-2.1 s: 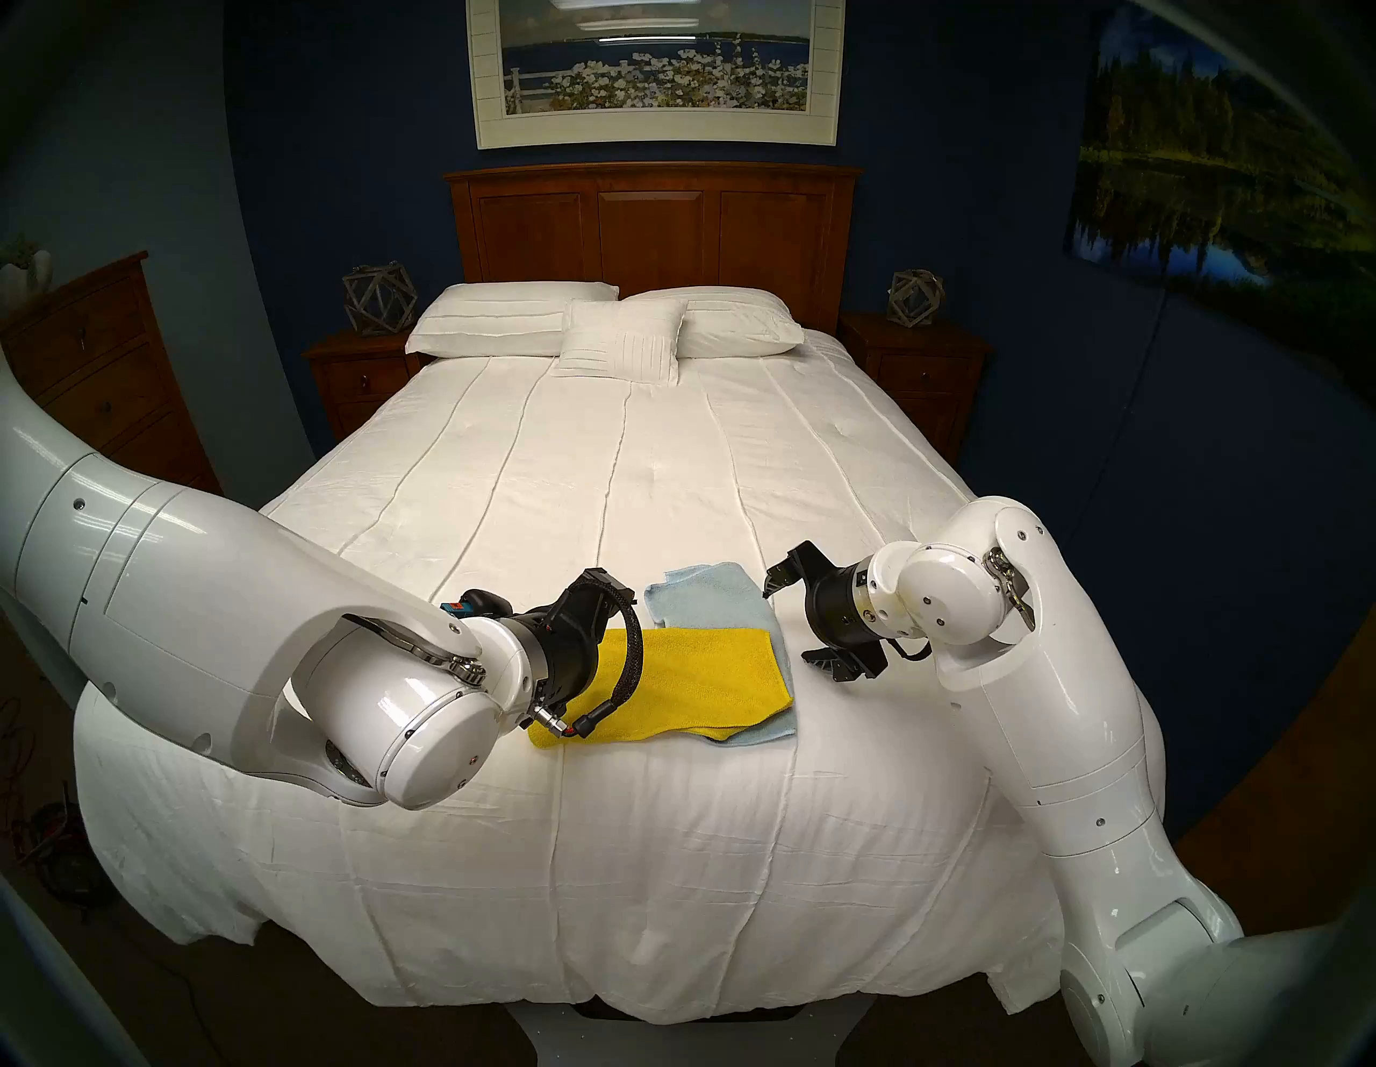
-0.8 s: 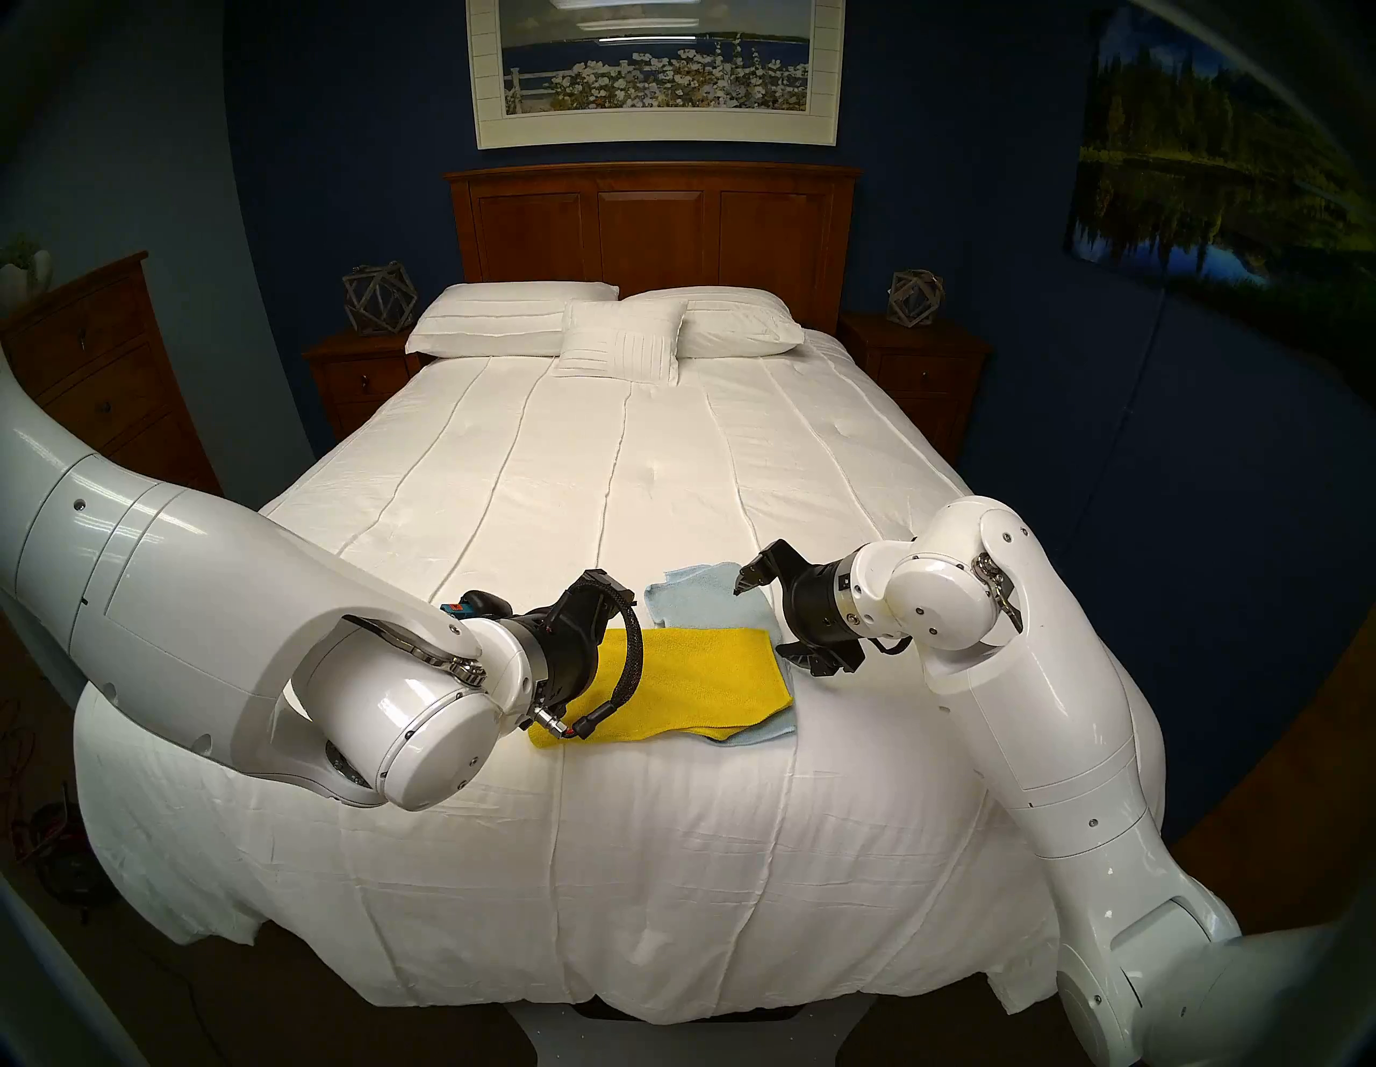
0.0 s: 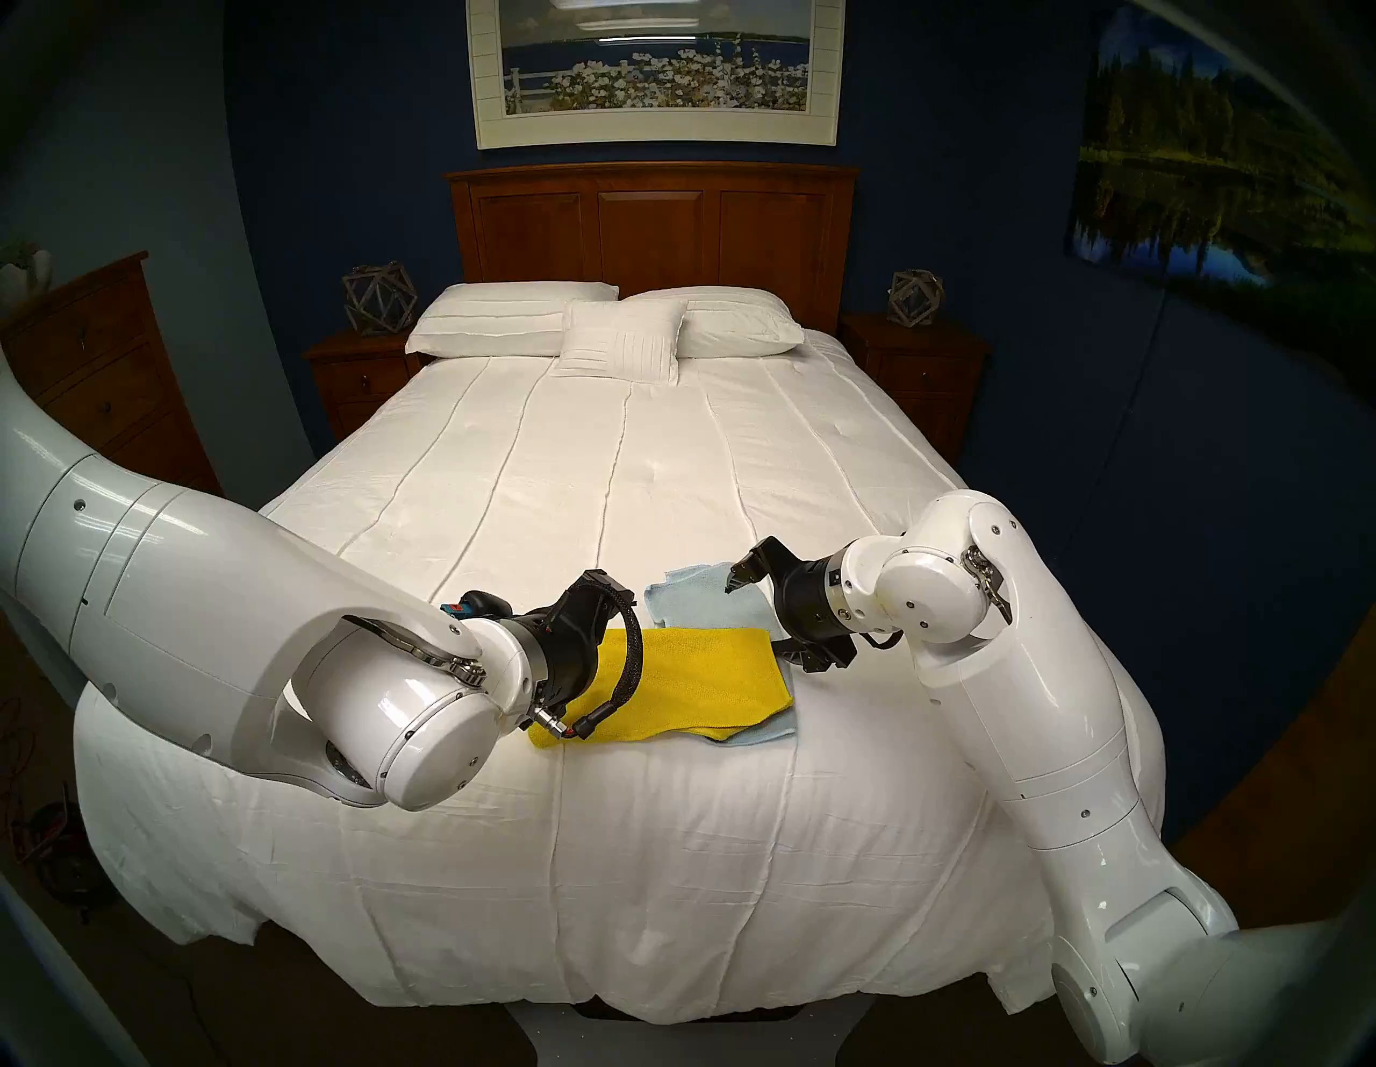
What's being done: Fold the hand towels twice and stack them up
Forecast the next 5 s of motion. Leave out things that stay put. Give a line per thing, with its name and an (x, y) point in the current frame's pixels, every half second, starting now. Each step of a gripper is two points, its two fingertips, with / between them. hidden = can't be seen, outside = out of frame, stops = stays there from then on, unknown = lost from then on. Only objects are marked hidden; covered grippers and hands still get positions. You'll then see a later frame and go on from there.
yellow hand towel: (651, 684) (651, 684) (650, 684) (645, 683) (636, 682) (624, 682) (611, 682) (599, 683) (588, 684) stops
robot's left gripper: (592, 668)/(627, 604) (591, 669)/(627, 605) (535, 680)/(571, 615) (500, 680)/(534, 613) (482, 675)/(515, 606) (482, 668)/(515, 599) (469, 668)/(503, 599) (452, 672)/(485, 603) stops
robot's right gripper: (766, 646)/(727, 592) (753, 631)/(743, 617) (744, 624)/(742, 622) (721, 620)/(720, 618) (680, 611)/(679, 609) (638, 609)/(636, 607) (600, 611)/(598, 609) (563, 612)/(561, 610) (533, 620)/(531, 618) (518, 635)/(514, 632) (553, 688)/(502, 638)

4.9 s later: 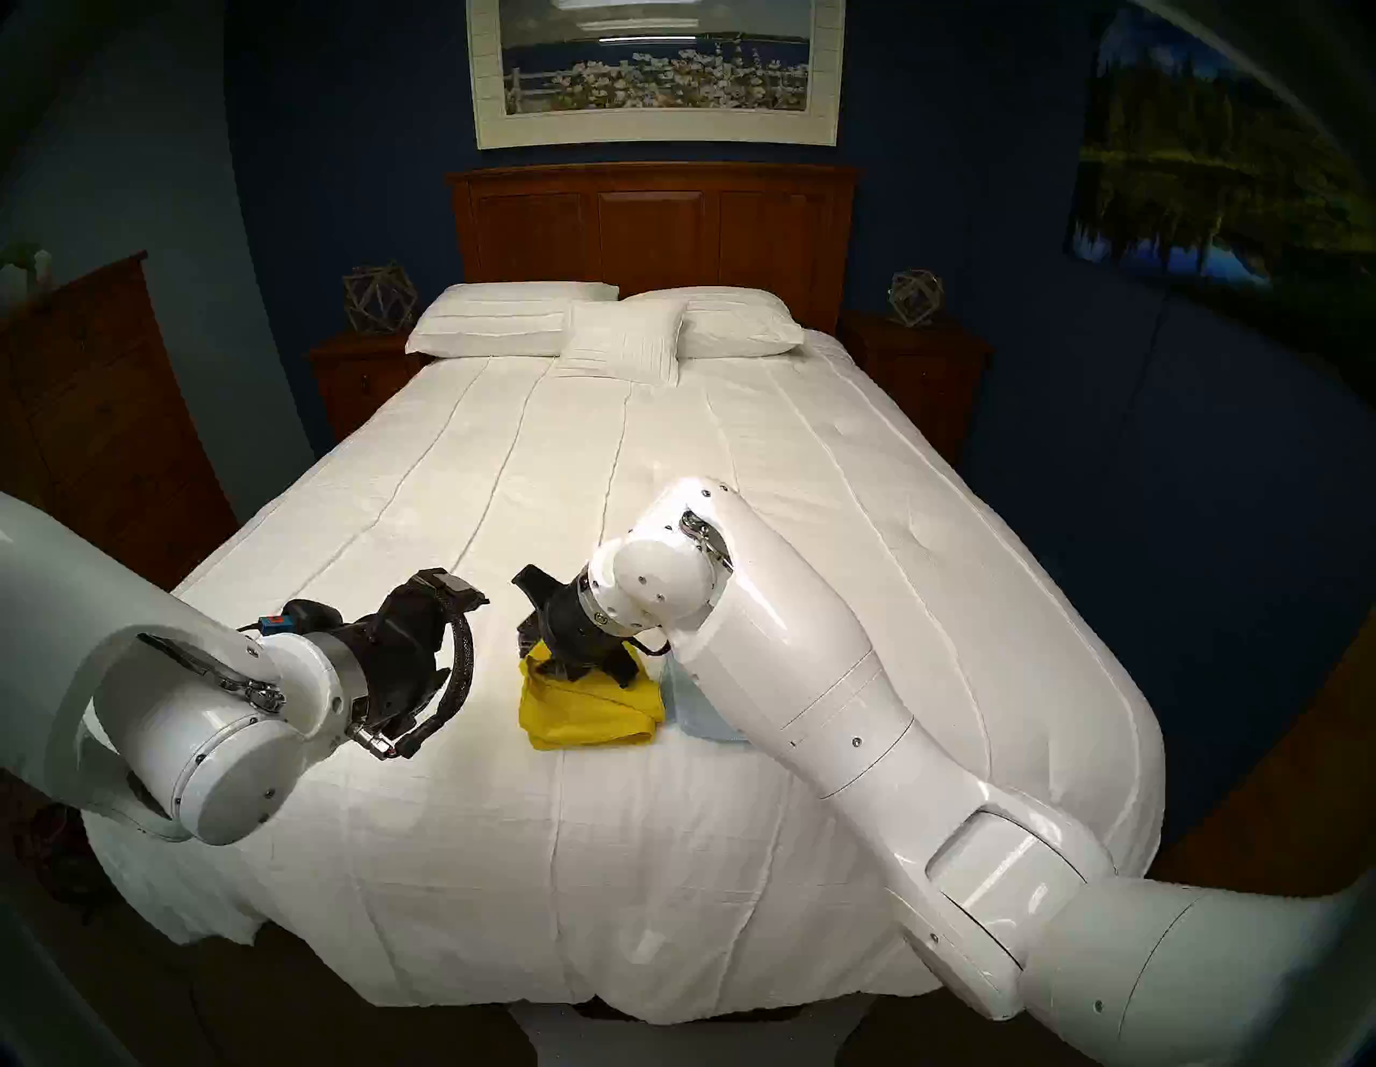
robot's left gripper: (448, 672)/(480, 603) (448, 671)/(481, 601) (473, 659)/(506, 590) (515, 649)/(552, 583) (470, 660)/(507, 594) (449, 670)/(484, 603) (452, 674)/(484, 605) (475, 647)/(507, 580) (499, 642)/(532, 576) stops
robot's right gripper: (542, 677)/(516, 652) (565, 645)/(517, 587) (640, 620)/(596, 558) (646, 666)/(602, 605) (632, 680)/(586, 622) (601, 686)/(551, 628) (593, 696)/(540, 638) (699, 664)/(654, 601) (783, 688)/(738, 631) (818, 719)/(770, 670) (804, 722)/(759, 671)

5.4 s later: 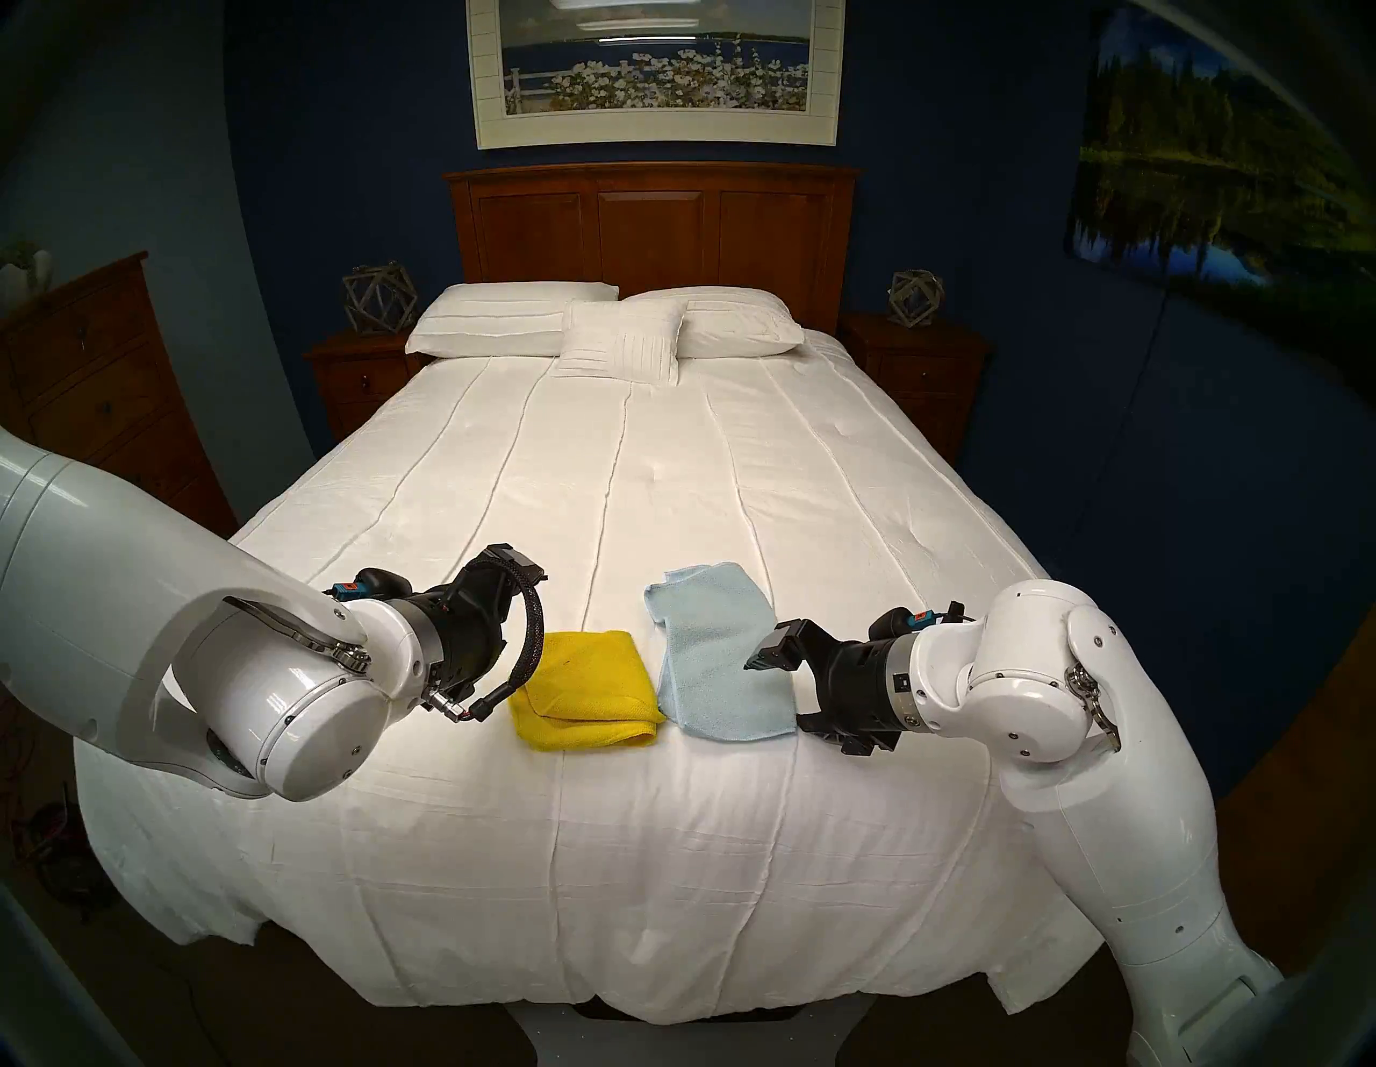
light blue hand towel: (722, 654) (720, 654) (718, 656) (723, 659) (726, 664) (724, 660) (722, 640) (722, 624) (718, 614) (718, 608) (719, 601)
robot's right gripper: (791, 720)/(745, 668) (781, 722)/(735, 672) (771, 728)/(752, 709) (777, 713)/(775, 711) (788, 734)/(786, 733) (772, 694)/(770, 692) (767, 631)/(766, 629) (755, 600)/(754, 598) (751, 578)/(750, 575) (743, 576)/(742, 574) (753, 556)/(753, 554)

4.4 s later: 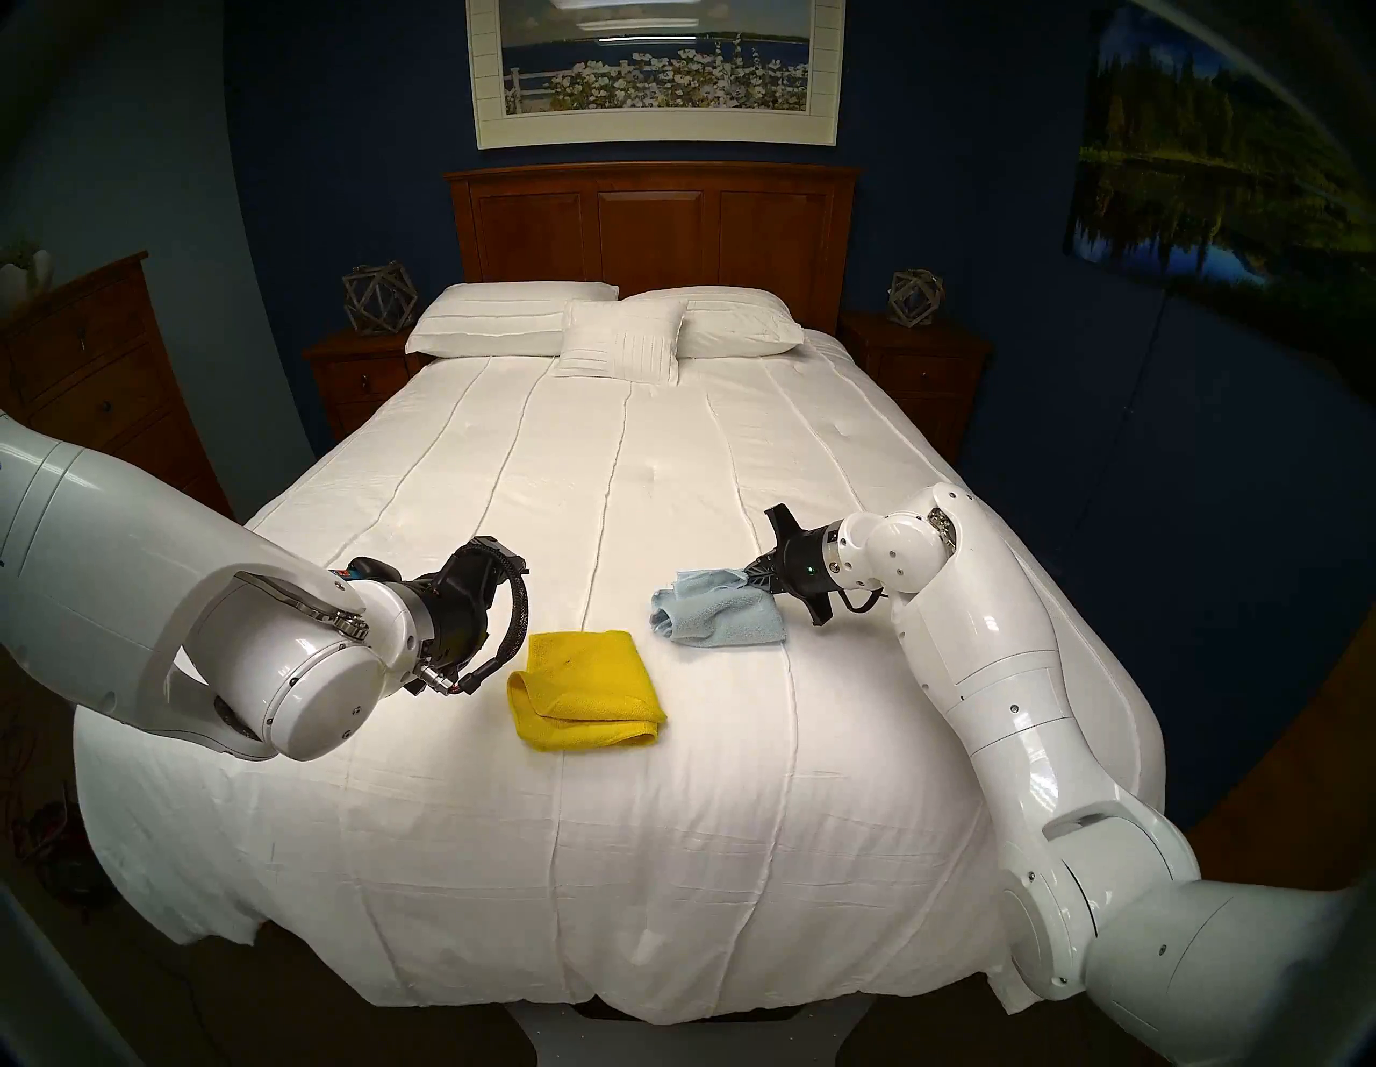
robot's left gripper: (486, 636)/(520, 572) (486, 636)/(521, 572) (488, 636)/(523, 572) (486, 634)/(521, 570) (487, 634)/(522, 570) (489, 635)/(524, 571) (487, 635)/(522, 571) (490, 665)/(525, 598) (502, 699)/(533, 626) (532, 737)/(561, 662) (544, 754)/(576, 682)
robot's right gripper: (743, 577)/(742, 575) (750, 562)/(749, 560) (755, 566)/(754, 564) (757, 584)/(751, 570) (773, 569)/(758, 529) (741, 560)/(726, 519) (706, 592)/(687, 554) (728, 579)/(701, 528) (751, 596)/(726, 543) (758, 597)/(735, 543) (761, 600)/(740, 546)

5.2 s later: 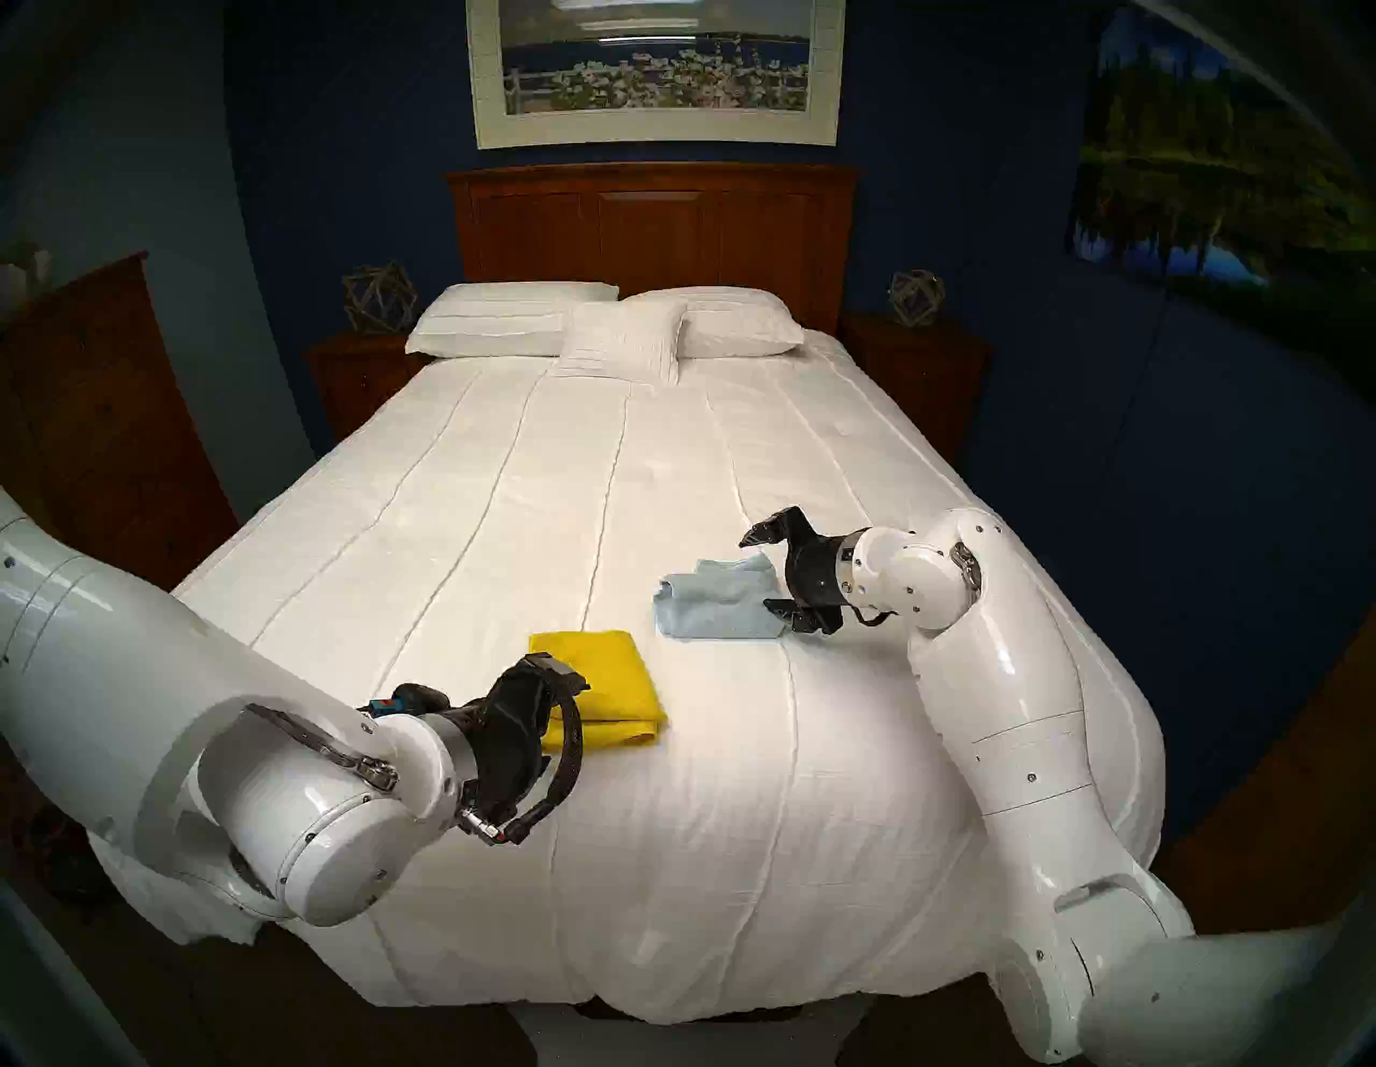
yellow hand towel: (585, 691) (585, 691) (587, 691) (591, 687) (597, 684) (606, 675) (617, 659) (626, 586) (665, 522) (720, 503) (753, 534)
robot's left gripper: (549, 761)/(582, 690) (548, 768)/(579, 697) (536, 735)/(565, 667) (545, 718)/(573, 650) (549, 707)/(577, 639) (566, 679)/(574, 660) (587, 635)/(589, 630) (598, 547)/(600, 543) (651, 462)/(653, 458) (708, 456)/(711, 452) (749, 494)/(752, 491)
robot's right gripper: (763, 600)/(741, 546) (764, 601)/(742, 547) (766, 601)/(744, 547) (772, 599)/(750, 545) (781, 600)/(761, 546) (788, 599)/(770, 543) (807, 606)/(791, 548) (816, 612)/(802, 554) (848, 607)/(837, 549) (865, 610)/(855, 552) (871, 611)/(860, 553)

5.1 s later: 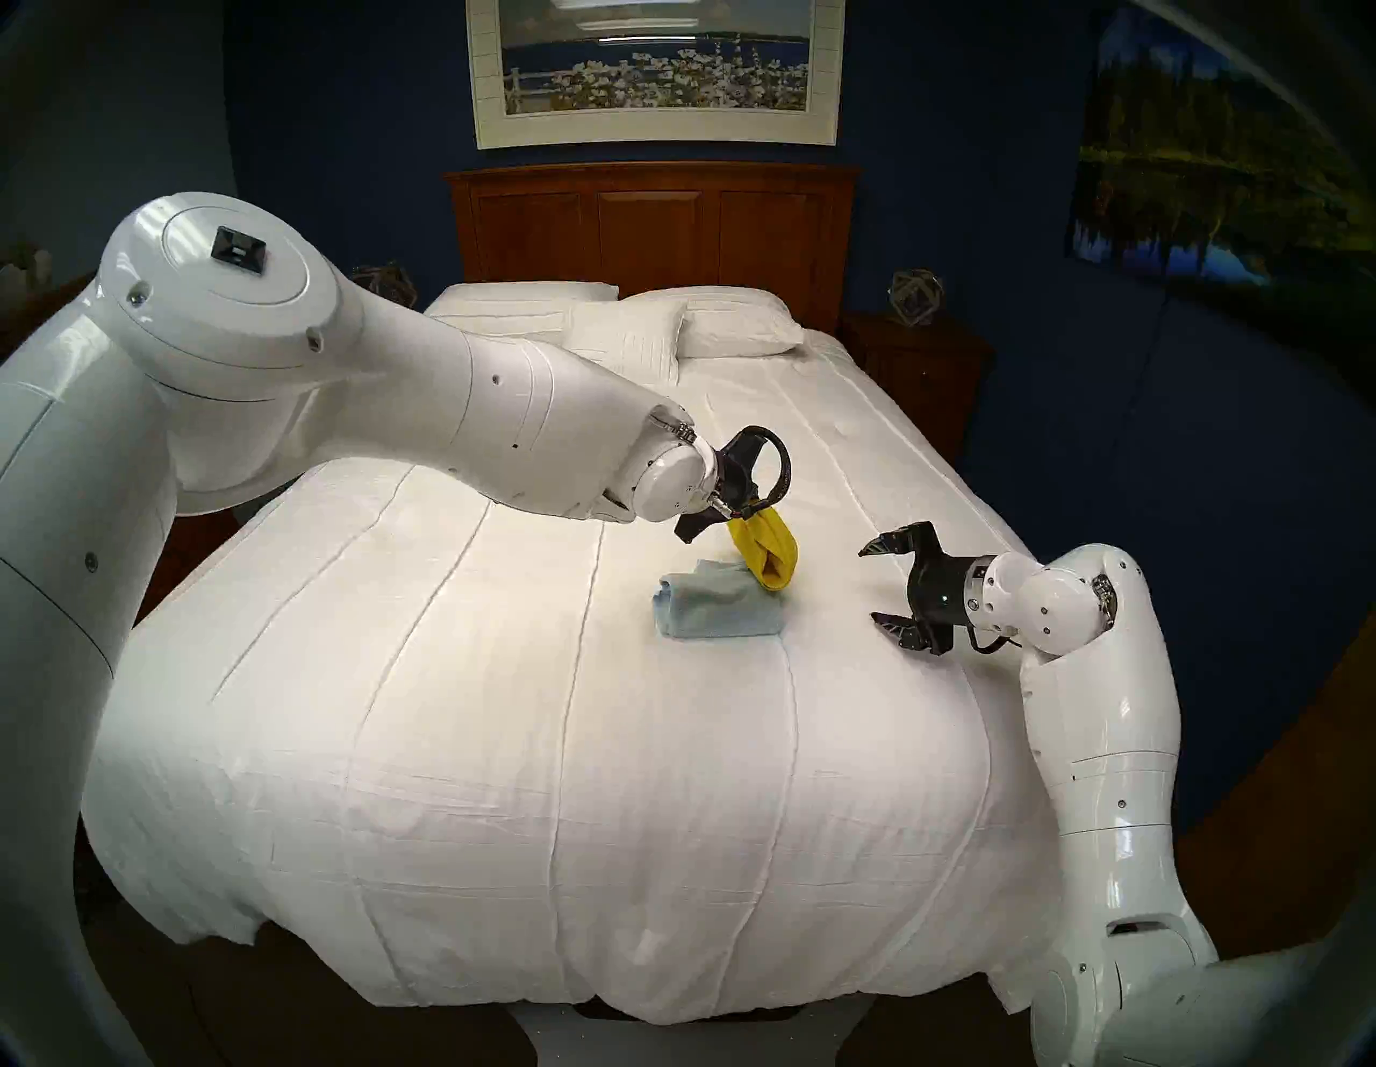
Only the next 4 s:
yellow hand towel: (759, 542) (763, 572) (750, 574) (740, 582) (732, 588) stops
robot's left gripper: (752, 504)/(754, 500) (758, 553)/(760, 550) (729, 564)/(731, 561) (714, 578)/(716, 575) (703, 598)/(710, 586) (675, 640)/(709, 582) (645, 652)/(676, 589) (623, 632)/(658, 568) (622, 615)/(656, 552)
robot's right gripper: (871, 613)/(861, 554) (869, 616)/(859, 558) (862, 615)/(851, 557) (858, 619)/(846, 560) (846, 618)/(833, 560) (836, 612)/(824, 553) (825, 607)/(812, 548) (837, 638)/(815, 580) (832, 638)/(812, 579)

